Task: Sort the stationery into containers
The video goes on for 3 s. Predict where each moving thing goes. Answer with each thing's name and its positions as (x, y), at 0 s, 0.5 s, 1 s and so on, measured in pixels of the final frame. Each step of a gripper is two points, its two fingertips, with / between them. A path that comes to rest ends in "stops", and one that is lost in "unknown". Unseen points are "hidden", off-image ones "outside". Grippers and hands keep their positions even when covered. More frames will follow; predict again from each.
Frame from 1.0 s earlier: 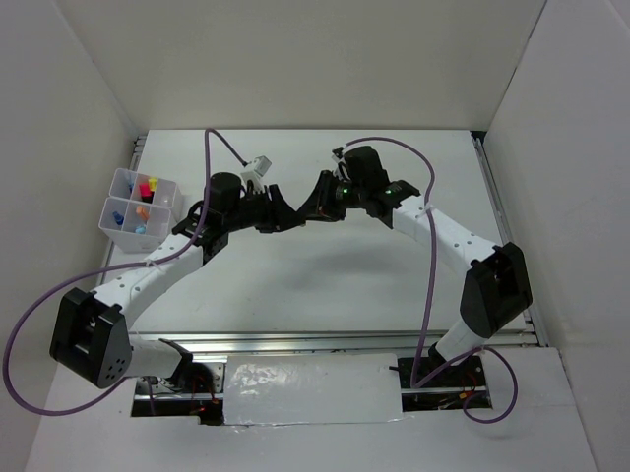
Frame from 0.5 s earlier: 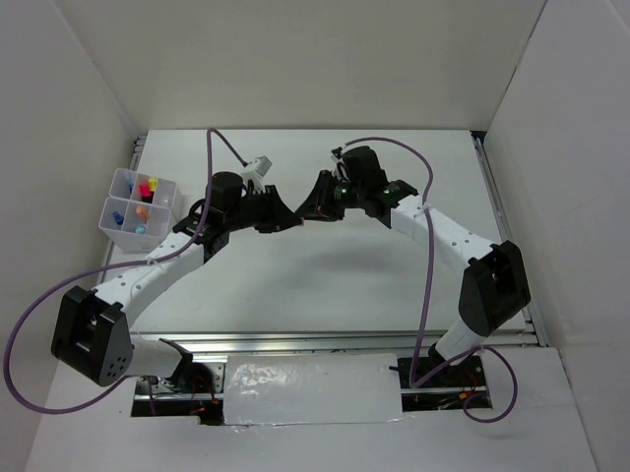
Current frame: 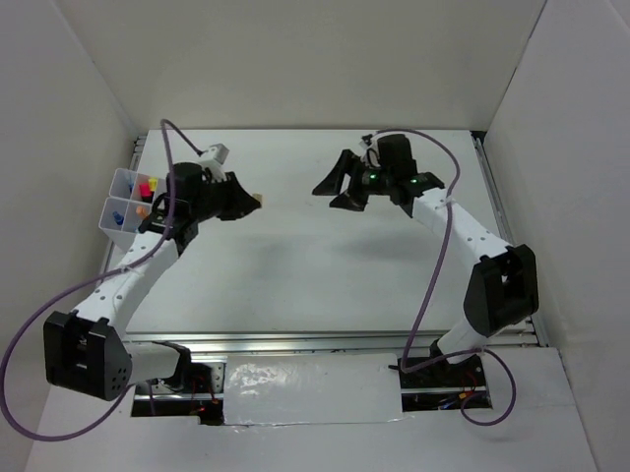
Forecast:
small tan eraser: (256, 199) hidden hidden (162, 233) (162, 233) hidden hidden
robot's left gripper: (256, 203)/(259, 203) (159, 206)/(163, 206) (153, 218)/(158, 218) (151, 214)/(158, 214) (146, 213)/(161, 214) (138, 200)/(157, 201) (206, 183)/(236, 196)
robot's right gripper: (314, 191)/(329, 203) (358, 191)/(376, 197) (367, 193)/(385, 198) (367, 194)/(385, 199) (367, 192)/(385, 198) (367, 193)/(385, 198) (389, 212)/(417, 209)

